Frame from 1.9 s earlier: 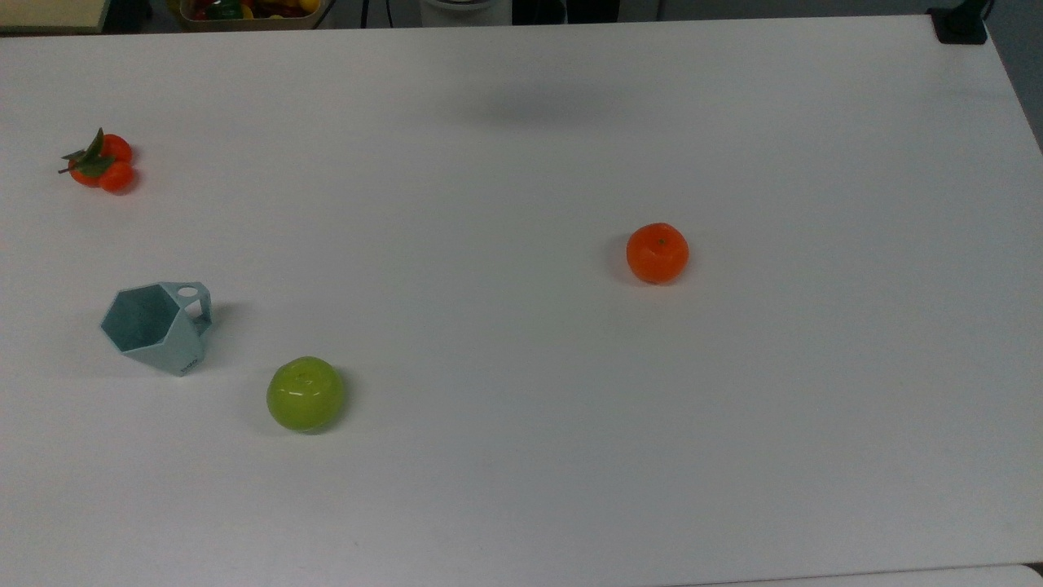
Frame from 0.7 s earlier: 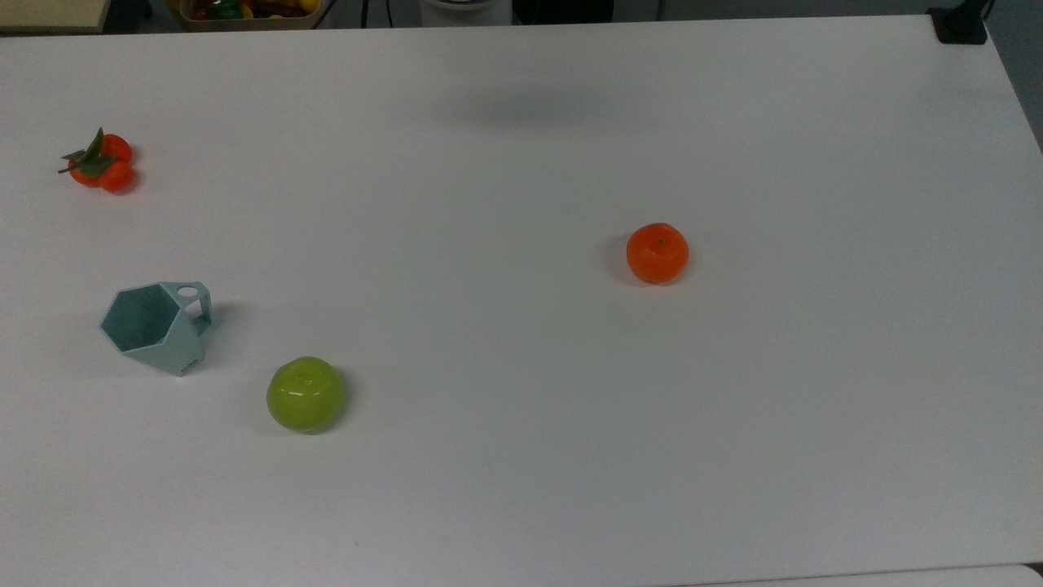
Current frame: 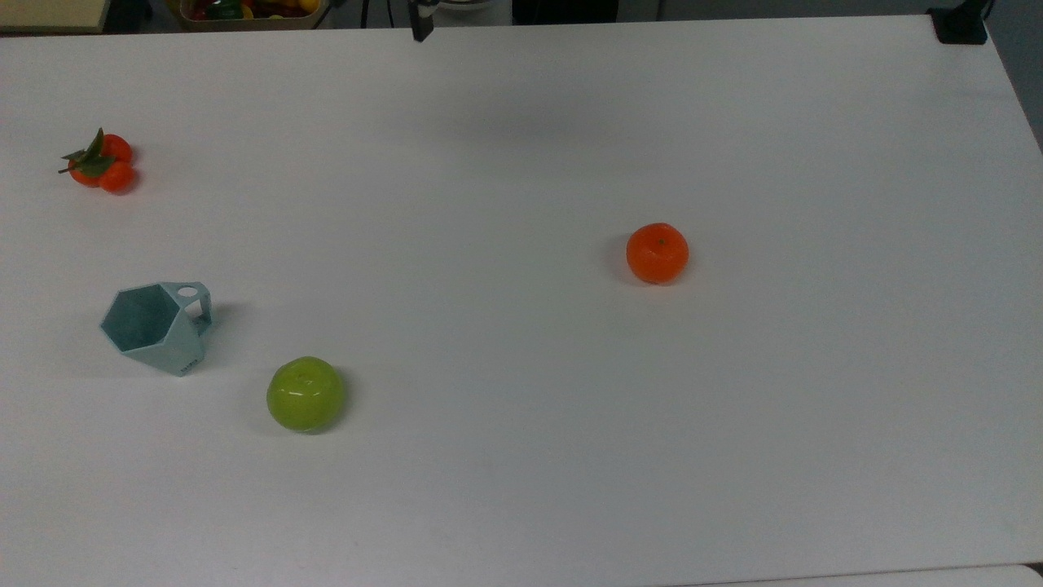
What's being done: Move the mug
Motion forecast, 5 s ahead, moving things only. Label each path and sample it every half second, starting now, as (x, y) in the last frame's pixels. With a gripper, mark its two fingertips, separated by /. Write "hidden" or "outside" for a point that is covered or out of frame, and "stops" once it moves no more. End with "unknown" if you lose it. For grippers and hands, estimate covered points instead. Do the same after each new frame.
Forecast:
teal hexagonal mug: (158, 328) (158, 328) (158, 328) (158, 328) (158, 328) (158, 328) (158, 328) (156, 326) (151, 323) (145, 324) (108, 305)
gripper: (342, 5)/(419, 34) (273, 63)/(335, 102) (211, 129)/(260, 175) (182, 177)/(222, 225) (180, 221)/(217, 269) (181, 254)/(220, 301) (180, 276)/(221, 319) (176, 290)/(209, 324) (184, 303)/(199, 318) (184, 307)/(196, 317) (159, 299)/(171, 310)

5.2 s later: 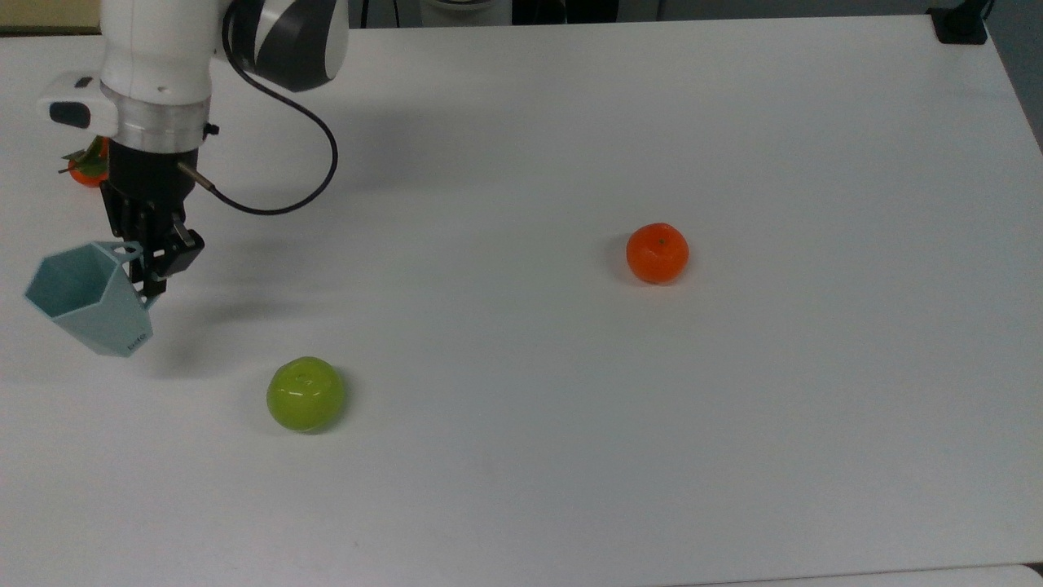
teal hexagonal mug: (93, 297) (124, 229) (238, 155) (340, 119) (394, 109) (419, 128) (428, 151) (429, 164) stops
gripper: (142, 283)/(154, 294) (164, 211)/(178, 222) (263, 129)/(282, 137) (352, 94)/(372, 98) (394, 78)/(413, 79) (414, 100)/(431, 100) (422, 127)/(439, 127) (422, 146)/(439, 146) (416, 145)/(451, 145) (401, 131)/(465, 133) (395, 91)/(470, 92)

